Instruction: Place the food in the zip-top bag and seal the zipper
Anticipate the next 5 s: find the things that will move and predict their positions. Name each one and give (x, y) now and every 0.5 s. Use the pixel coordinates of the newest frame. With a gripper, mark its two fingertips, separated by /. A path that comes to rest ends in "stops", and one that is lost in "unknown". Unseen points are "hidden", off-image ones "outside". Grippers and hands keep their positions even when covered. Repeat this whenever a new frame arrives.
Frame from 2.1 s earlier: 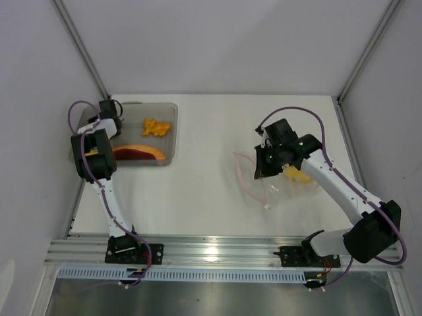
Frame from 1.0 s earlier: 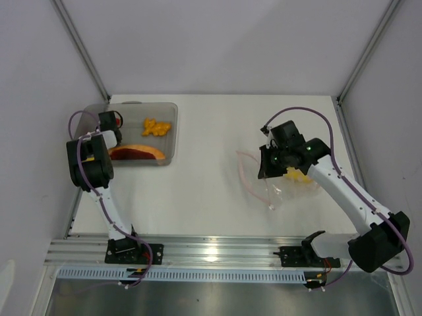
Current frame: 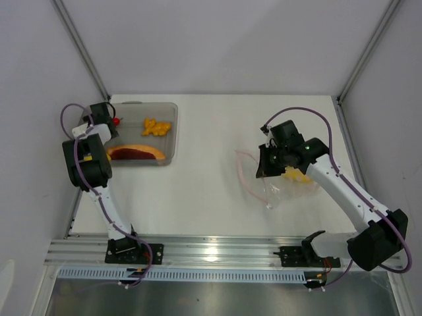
red chili pepper: (106, 126) (106, 126) (106, 126) (106, 126) (106, 126) (119, 126) (137, 131) (159, 137) (188, 154) (208, 155) (222, 157)
clear zip-top bag: (277, 178) (278, 177) (278, 176) (278, 175) (278, 174) (281, 174) (281, 174) (267, 174) (253, 178) (249, 179) (249, 178)
lumpy yellow food piece: (297, 174) (299, 173) (299, 173) (299, 172) (299, 172) (301, 172) (301, 171) (287, 179) (268, 187) (262, 190) (260, 192)
robot's left gripper: (111, 131)/(104, 116) (111, 130)/(104, 116) (110, 130)/(103, 118) (107, 128)/(102, 119) (107, 128)/(105, 123) (113, 131)/(112, 127) (142, 134)/(141, 129) (169, 133)/(171, 133) (201, 163)/(202, 167) (220, 156)/(221, 161) (228, 154)/(231, 158)
robot's right gripper: (257, 176)/(257, 176) (258, 174)/(258, 174) (257, 174)/(257, 174) (257, 172)/(257, 172) (257, 172)/(257, 172) (259, 171)/(259, 171) (262, 170)/(262, 170) (246, 167)/(246, 167) (238, 175)/(238, 175) (235, 173)/(235, 173) (239, 166)/(239, 166)

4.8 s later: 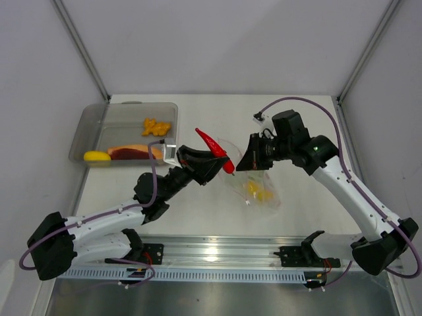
red chili pepper: (216, 150) (235, 172) (253, 194) (253, 194) (253, 194) (254, 194) stops
robot's left gripper: (225, 152)/(228, 156) (232, 158)/(236, 164) (227, 158)/(238, 172) (202, 144)/(219, 152) (170, 141)/(188, 134) (155, 141)/(163, 122) (151, 138)/(151, 117) (156, 141)/(155, 121) (157, 139)/(155, 119) (160, 145)/(158, 125) (164, 138)/(160, 122)
robot's right gripper: (237, 168)/(237, 168) (239, 165)/(239, 165) (242, 166)/(242, 166) (244, 167)/(244, 167) (246, 169)/(246, 169) (248, 169)/(248, 169) (251, 171)/(251, 171) stops

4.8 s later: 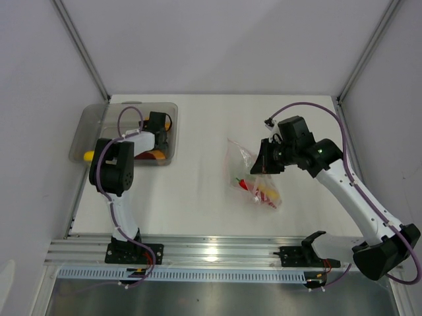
orange ginger root: (156, 125) (154, 124) (152, 123) (149, 123) (146, 124) (147, 125) (148, 126) (151, 126) (158, 125) (166, 123) (168, 125)
robot's left gripper: (163, 140)/(160, 124) (163, 135)/(160, 121) (160, 132)/(158, 121) (160, 131)/(160, 129) (158, 129)/(158, 129) (140, 128)/(144, 111) (131, 141)/(135, 126) (137, 138)/(140, 123) (146, 133)/(149, 120) (159, 130)/(163, 121) (160, 130)/(163, 124)

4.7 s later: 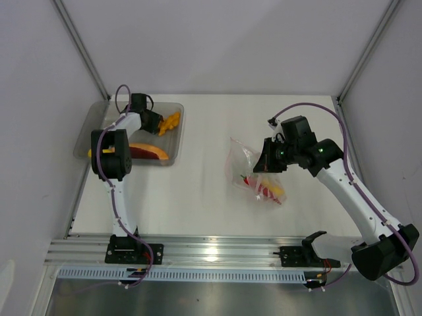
robot's left gripper: (160, 130)/(163, 122) (160, 134)/(162, 128) (159, 139)/(160, 136) (160, 137)/(162, 133) (157, 133)/(160, 124) (162, 141)/(167, 129) (165, 140)/(169, 129) (170, 138)/(173, 131) (171, 134)/(172, 133) (171, 138)/(171, 138) (160, 135)/(168, 123)

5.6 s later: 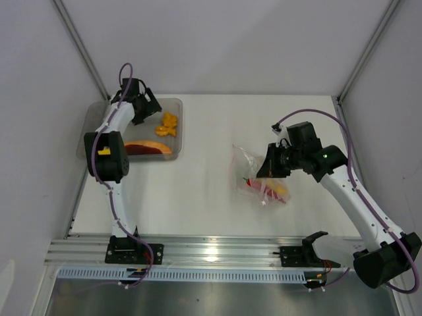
orange ginger root: (167, 125) (167, 125) (168, 125) (170, 124) (171, 124) (171, 128) (171, 127) (183, 137) (209, 156) (228, 166) (229, 170)
robot's left gripper: (145, 121)/(161, 112) (152, 134)/(166, 127) (160, 137)/(171, 129) (162, 134)/(166, 130) (164, 132)/(165, 131) (162, 138)/(163, 137) (160, 136)/(161, 135) (167, 144)/(168, 143) (188, 159)/(189, 160) (210, 162)/(211, 162) (210, 176)/(211, 175)
robot's right gripper: (258, 175)/(258, 175) (256, 174)/(256, 174) (257, 173)/(257, 173) (257, 173)/(257, 173) (257, 173)/(257, 173) (258, 172)/(258, 172) (259, 173)/(259, 173) (257, 172)/(257, 172) (249, 177)/(249, 177) (253, 174)/(253, 174) (251, 166)/(251, 166)

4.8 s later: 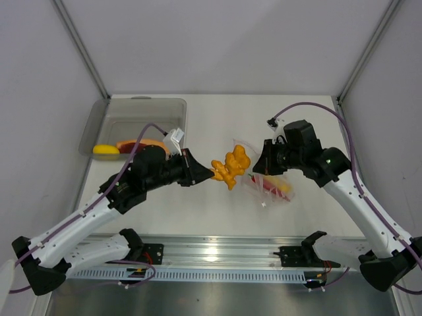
red chili pepper: (269, 186) (264, 190) (265, 191) (264, 192) (262, 193) (257, 192) (257, 190) (261, 188) (264, 187) (266, 186) (268, 185)
orange ginger root: (231, 167) (226, 175) (222, 182) (224, 185) (225, 189) (235, 191) (242, 188) (245, 186) (247, 186) (249, 186) (251, 186)
clear zip-top bag: (262, 176) (255, 177) (251, 182) (247, 186) (243, 190) (242, 187) (244, 179) (247, 177) (250, 178) (251, 179) (253, 180)
lumpy yellow food piece: (279, 184) (274, 187) (274, 188) hidden hidden (263, 188) (266, 186) (270, 183) (273, 181) (274, 180) (276, 179)
robot's left gripper: (211, 173)/(213, 173) (208, 183)/(210, 182) (205, 189)/(207, 188) (211, 190)/(212, 189) (212, 191)/(214, 190) (216, 191)/(225, 184) (191, 186)/(211, 174) (166, 155)/(184, 141) (142, 143)/(153, 121) (148, 151)/(152, 130) (155, 158)/(158, 140)
robot's right gripper: (253, 169)/(253, 169) (244, 170)/(244, 170) (240, 174)/(240, 174) (234, 177)/(234, 177) (230, 182)/(230, 182) (227, 181)/(227, 181) (235, 168)/(235, 168) (247, 168)/(247, 168) (246, 171)/(246, 171) (248, 172)/(248, 172) (251, 173)/(251, 173)

